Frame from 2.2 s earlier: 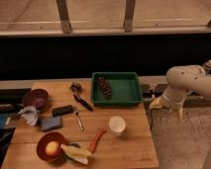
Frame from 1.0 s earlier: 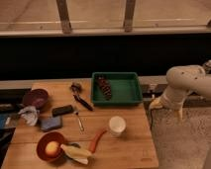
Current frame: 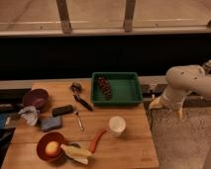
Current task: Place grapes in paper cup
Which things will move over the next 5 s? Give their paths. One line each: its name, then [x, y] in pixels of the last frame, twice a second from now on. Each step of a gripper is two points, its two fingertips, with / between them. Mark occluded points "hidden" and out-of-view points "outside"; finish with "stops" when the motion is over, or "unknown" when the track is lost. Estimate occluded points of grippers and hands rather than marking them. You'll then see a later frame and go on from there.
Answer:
robot's right gripper: [152, 109]/[177, 119] [140, 100]/[164, 107] [119, 89]/[142, 91] [119, 89]/[142, 91] [119, 90]/[142, 90] [101, 84]/[122, 80] [99, 84]/[120, 80] [96, 85]/[116, 81] [99, 84]/[118, 81] [100, 85]/[118, 82] [96, 87]/[113, 84]

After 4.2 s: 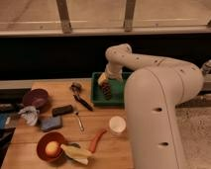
bunch of dark red grapes: [105, 88] [105, 88] [105, 88] [105, 88] [104, 88] [103, 88] [104, 88] [111, 81] [122, 79] [126, 84] [129, 90]
robot's right gripper: [100, 85]/[119, 82] [99, 85]/[117, 83] [96, 86]/[112, 84] [97, 87]/[112, 85] [96, 89]/[109, 87] [100, 89]/[104, 89] [103, 87]/[104, 87] [110, 80]/[111, 80] [123, 76]/[124, 76] [130, 80]/[131, 80] [129, 87]/[131, 87]

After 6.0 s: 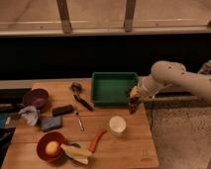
bunch of dark red grapes: [132, 100] [131, 101] [130, 101] [130, 102] [128, 108] [126, 114] [124, 119] [122, 121] [122, 124] [122, 126] [122, 127]
robot's right gripper: [133, 97]/[134, 98] [131, 97]/[133, 97] [130, 97]/[131, 98] [130, 99]/[131, 99] [131, 104]/[132, 104] [128, 109]/[129, 109] [124, 116]/[125, 116] [122, 119]/[124, 119] [123, 118]/[125, 118] [124, 121]/[125, 121] [123, 123]/[124, 123]

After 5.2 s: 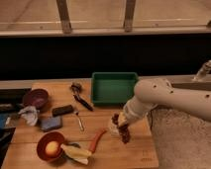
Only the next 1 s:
robot's right gripper: [122, 123]/[124, 123] [121, 121]/[123, 121] [114, 124]/[126, 123]

